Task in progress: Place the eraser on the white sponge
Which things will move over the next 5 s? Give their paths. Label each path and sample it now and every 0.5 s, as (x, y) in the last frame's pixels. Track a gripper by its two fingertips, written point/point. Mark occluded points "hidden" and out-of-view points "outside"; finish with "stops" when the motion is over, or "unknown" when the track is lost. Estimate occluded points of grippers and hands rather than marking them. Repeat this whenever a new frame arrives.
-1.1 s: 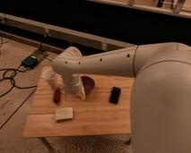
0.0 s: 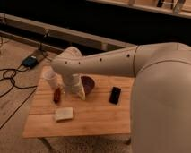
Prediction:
robot's right gripper: (66, 101)/(85, 99) (66, 101)/(85, 99) (66, 101)/(85, 99) (66, 101)/(85, 99) (66, 101)/(85, 99) (68, 101)/(87, 99) (83, 95)/(100, 95) (93, 91)/(108, 90) (100, 91)/(115, 91) (105, 93)/(120, 94) (107, 95)/(122, 97)

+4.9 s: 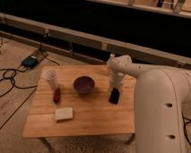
black eraser: (115, 96) (115, 96) (115, 96) (114, 95) (111, 93) (100, 95) (86, 102) (75, 107) (68, 110) (67, 111) (65, 112)
robot's right gripper: (107, 95)/(122, 96) (108, 96)/(123, 98) (109, 97)/(123, 99) (113, 98)/(116, 98) (112, 93)/(113, 94) (100, 96)/(101, 96) (86, 103)/(87, 102) (73, 108)/(75, 108) (67, 111)/(69, 110) (64, 113)/(66, 112) (58, 116)/(71, 109)

